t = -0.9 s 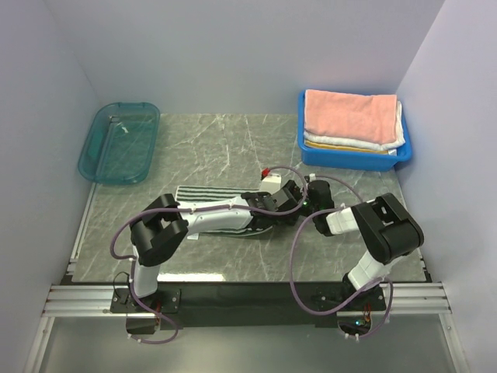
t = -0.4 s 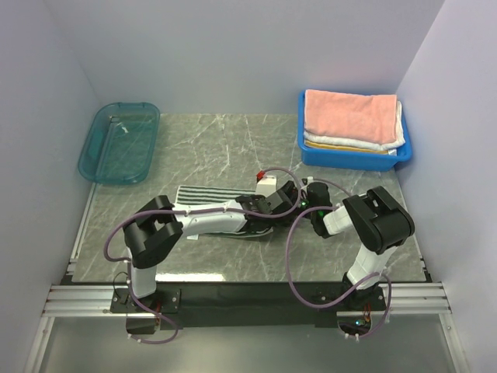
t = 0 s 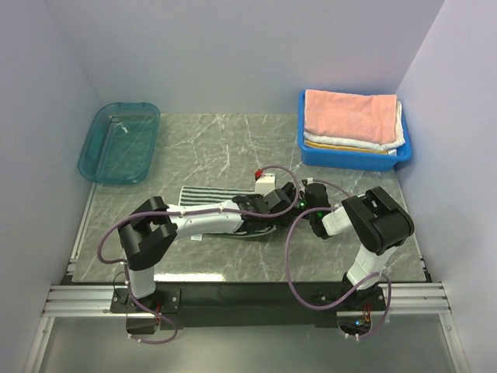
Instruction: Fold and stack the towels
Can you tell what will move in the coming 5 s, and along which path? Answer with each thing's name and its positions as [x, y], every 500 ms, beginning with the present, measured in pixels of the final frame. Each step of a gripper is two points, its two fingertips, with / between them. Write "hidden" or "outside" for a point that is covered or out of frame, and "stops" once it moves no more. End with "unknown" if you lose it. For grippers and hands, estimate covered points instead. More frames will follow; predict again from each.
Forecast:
green and white striped towel: [233, 211] [235, 212] [237, 211] [244, 171] [289, 114] [325, 100] [336, 99] [345, 100] [349, 104] [350, 108] [351, 110]
robot's left gripper: [269, 216]/[269, 216] [272, 219]/[273, 219] [258, 213]/[281, 213] [165, 178]/[189, 166] [150, 194]/[174, 183] [152, 198]/[176, 188] [153, 200]/[176, 191] stops
robot's right gripper: [259, 202]/[266, 215] [262, 208]/[265, 213] [266, 205]/[267, 206] [270, 158]/[271, 158] [306, 96]/[308, 96] [353, 89]/[354, 89] [368, 89]/[370, 89] [376, 91]/[377, 91] [378, 95]/[380, 95] [383, 103]/[400, 107] [382, 86]/[396, 93]

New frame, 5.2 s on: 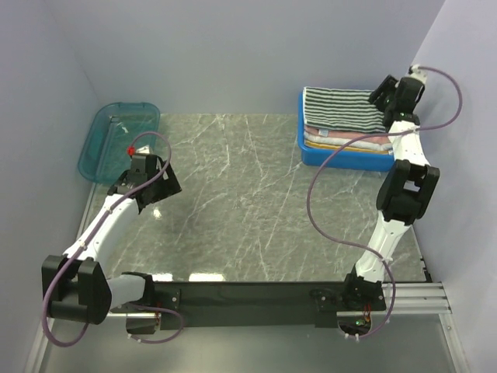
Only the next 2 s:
robot's left gripper: [155, 197]/[178, 188] [155, 195]/[178, 186] [145, 186]/[170, 176] [119, 190]/[144, 175] [106, 200]/[129, 183]
robot's right gripper: [371, 94]/[384, 102] [364, 118]/[374, 125] [388, 105]/[408, 120] [392, 164]/[416, 175] [371, 192]/[396, 199]

